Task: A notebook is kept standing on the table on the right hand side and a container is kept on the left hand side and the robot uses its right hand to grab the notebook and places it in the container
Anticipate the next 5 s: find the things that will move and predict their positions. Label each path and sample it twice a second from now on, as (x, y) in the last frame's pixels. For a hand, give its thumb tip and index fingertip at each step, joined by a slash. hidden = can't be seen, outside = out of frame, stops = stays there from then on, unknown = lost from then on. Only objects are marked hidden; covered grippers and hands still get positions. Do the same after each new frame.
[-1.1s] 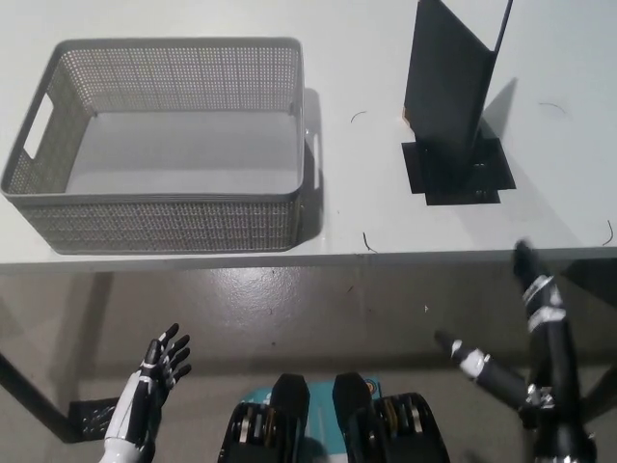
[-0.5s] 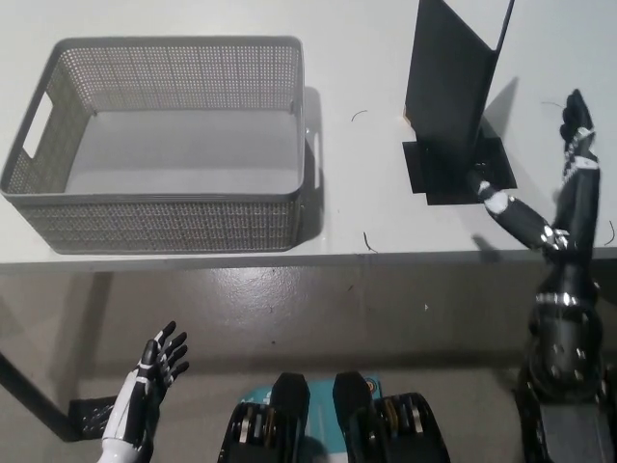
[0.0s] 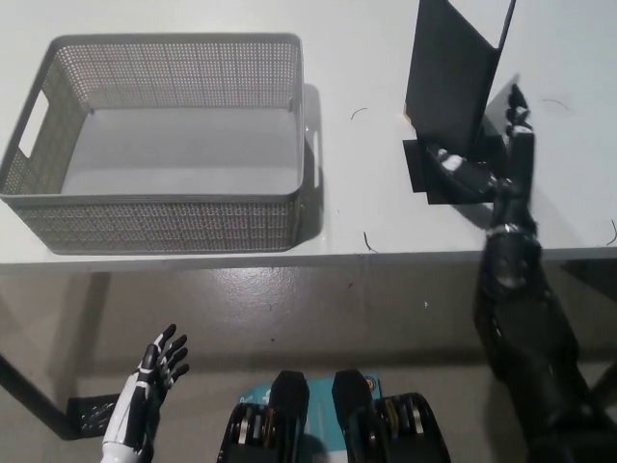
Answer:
black notebook: (452, 83) (442, 74) (430, 74) (471, 41) hidden hidden (235, 29) (206, 102) (188, 176) stops
left robot hand: (151, 345)/(174, 326) (153, 350)/(176, 329) (153, 351)/(177, 329) (151, 360)/(177, 338) (151, 366)/(176, 344) (152, 369)/(177, 346) (157, 369)/(183, 346) (163, 366)/(189, 343) (168, 364)/(193, 343) (169, 365)/(194, 344) (170, 368)/(195, 349)
right robot hand: (428, 148)/(515, 86) (424, 58)/(485, 21) (476, 30)/(505, 21) (527, 16)/(552, 15) outside outside (289, 3)/(319, 0) (215, 27)/(247, 0) (140, 79)/(196, 0) outside (364, 72)/(429, 0)

